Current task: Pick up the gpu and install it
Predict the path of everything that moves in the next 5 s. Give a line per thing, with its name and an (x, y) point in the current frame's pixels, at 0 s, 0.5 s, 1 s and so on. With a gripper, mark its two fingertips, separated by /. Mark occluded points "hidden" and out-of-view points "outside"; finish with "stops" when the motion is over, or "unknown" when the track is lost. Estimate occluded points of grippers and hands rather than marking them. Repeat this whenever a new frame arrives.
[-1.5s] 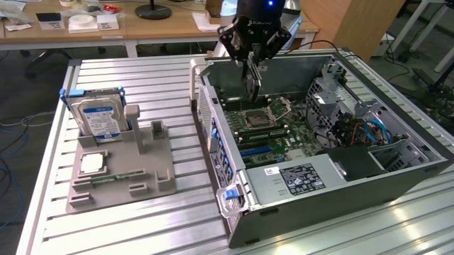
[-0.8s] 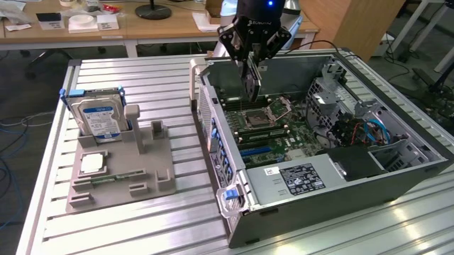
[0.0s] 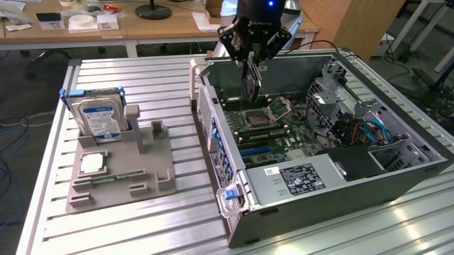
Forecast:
graphics card: (252, 75) (254, 75) (256, 74) (259, 74) (269, 73) (277, 73) (282, 73) (288, 72) (294, 72) stops
gripper: (251, 75)/(242, 75) (251, 75)/(242, 75) (251, 75)/(242, 75) (257, 74)/(249, 75) (267, 74)/(259, 74) (274, 74)/(266, 75) (277, 76)/(269, 76) (287, 76)/(279, 77) (293, 76)/(286, 77) stops

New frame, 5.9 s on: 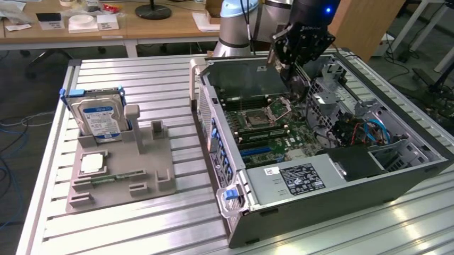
graphics card: (292, 72) (291, 72) (290, 72) (289, 72) (288, 72) (286, 71) (285, 71) stops

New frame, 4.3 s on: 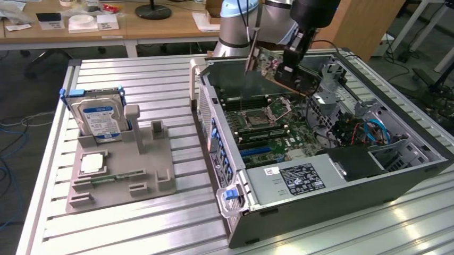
graphics card: (283, 72) (282, 72) (282, 72) (282, 72) (282, 72) (281, 73) (281, 73) (281, 73) (282, 75) (283, 78) (284, 83)
gripper: (289, 74)/(286, 78) (288, 74)/(286, 79) (288, 75)/(286, 79) (287, 75)/(286, 79) (286, 75)/(286, 80) (286, 75)/(286, 80) (285, 76)/(286, 81) (285, 76)/(286, 81) (287, 76)/(289, 81) (289, 77)/(292, 82) (288, 81)/(291, 86)

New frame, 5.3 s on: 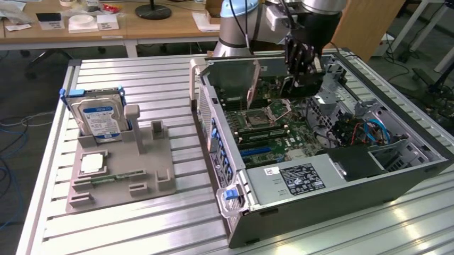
graphics card: (284, 87) (284, 89) (282, 92) (279, 98) (278, 103) (276, 107) (274, 110) (270, 115) (269, 119) (270, 123) (269, 125)
gripper: (289, 86)/(292, 91) (289, 90)/(293, 95) (288, 92)/(291, 97) (282, 96)/(285, 101) (284, 102)/(288, 108) (280, 105)/(283, 111) (279, 109)/(282, 115) (273, 112)/(276, 118) (274, 118)/(277, 124) (274, 122)/(277, 128) (273, 125)/(276, 131)

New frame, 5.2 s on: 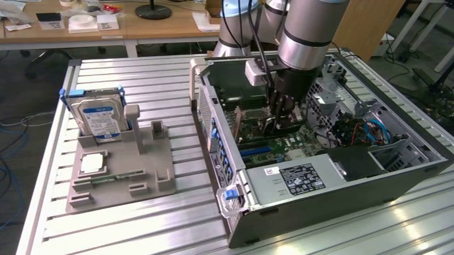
graphics card: (268, 126) (268, 127) (266, 129) (264, 131) (262, 134) (260, 137) (258, 138) (258, 139) stops
gripper: (272, 126)/(275, 132) (271, 127)/(274, 133) (270, 127)/(273, 133) (269, 130)/(272, 136) (266, 132)/(269, 138) (263, 135)/(266, 141) (262, 137)/(265, 144) (261, 138)/(264, 144) stops

